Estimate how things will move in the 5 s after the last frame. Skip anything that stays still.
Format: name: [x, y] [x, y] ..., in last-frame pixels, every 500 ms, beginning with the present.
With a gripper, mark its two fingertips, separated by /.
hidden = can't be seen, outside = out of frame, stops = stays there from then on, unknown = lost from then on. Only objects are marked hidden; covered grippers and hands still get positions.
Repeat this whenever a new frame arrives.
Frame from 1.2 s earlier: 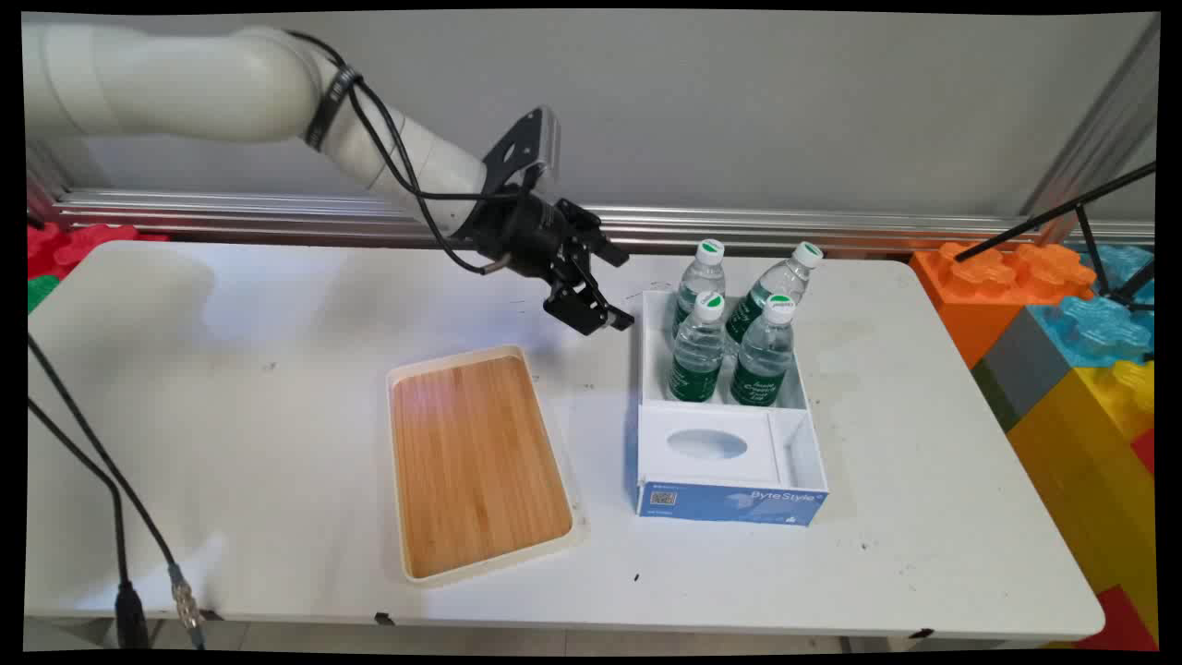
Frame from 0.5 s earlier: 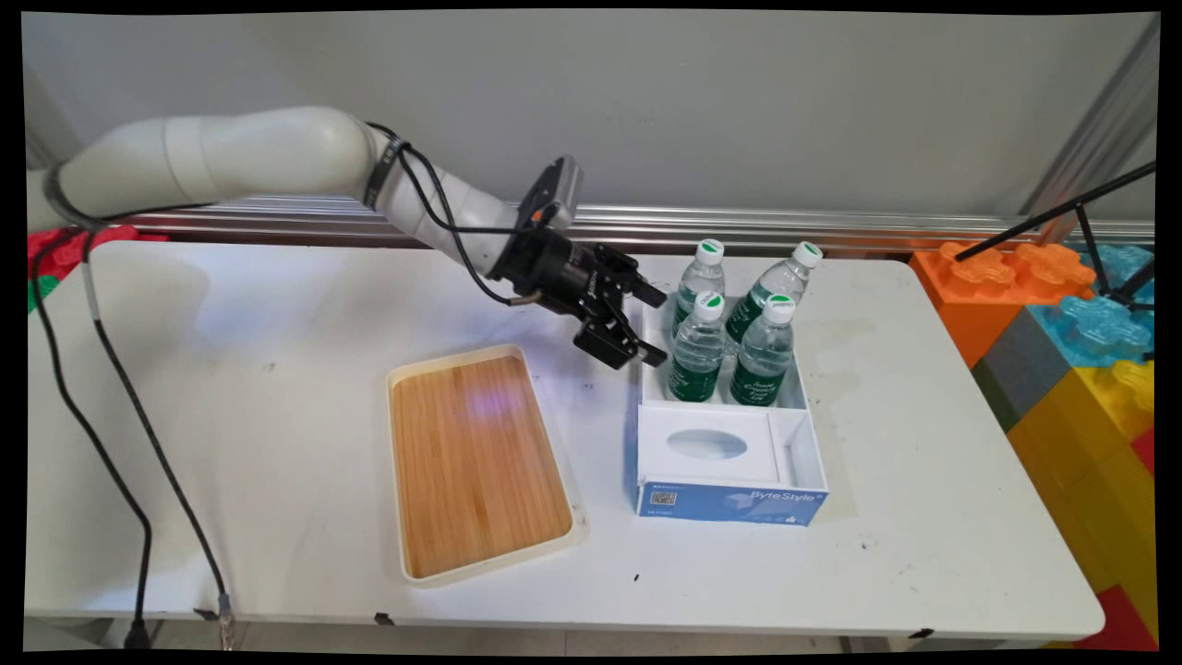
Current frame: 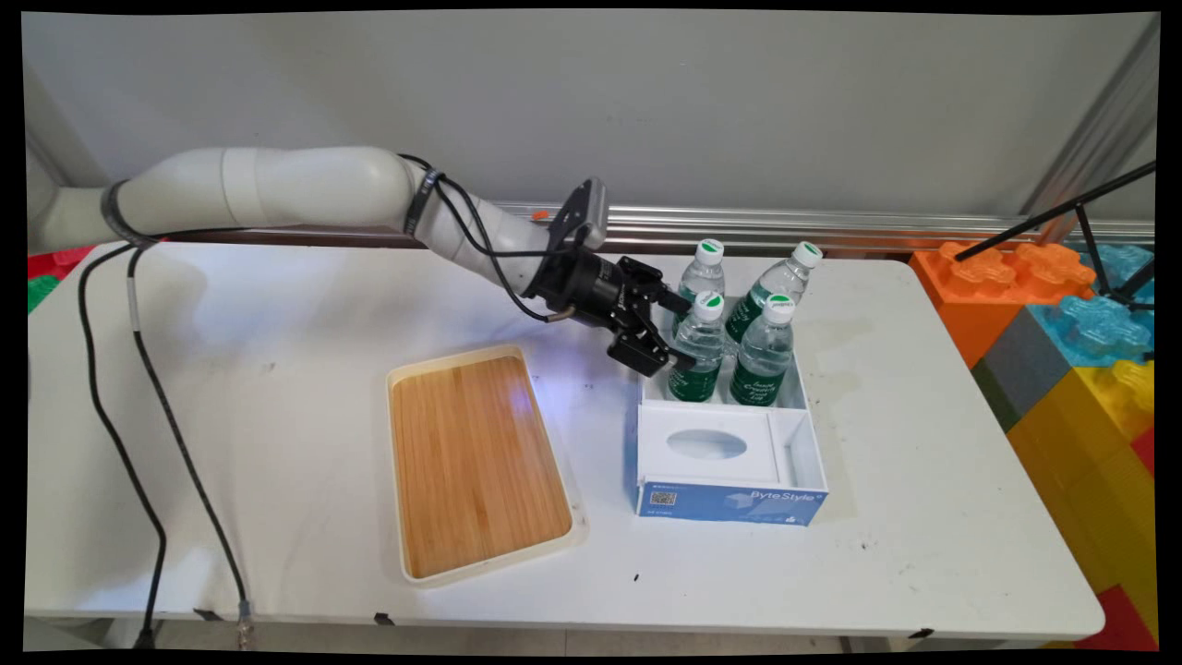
clear water bottle with green label: [698, 353] [698, 353] [698, 353] [700, 345] [671, 332] [628, 317] [551, 358] [498, 417] [502, 446] [513, 456] [515, 458]
black robot gripper: [689, 308]/[694, 362] [699, 314]/[710, 368] [709, 321]/[720, 369] [712, 316]/[723, 357] [685, 302]/[694, 343] [644, 283]/[650, 328] [571, 318]/[573, 372] [519, 374]/[518, 435] [521, 406]/[521, 465] [529, 415]/[532, 473] [532, 417]/[536, 477]

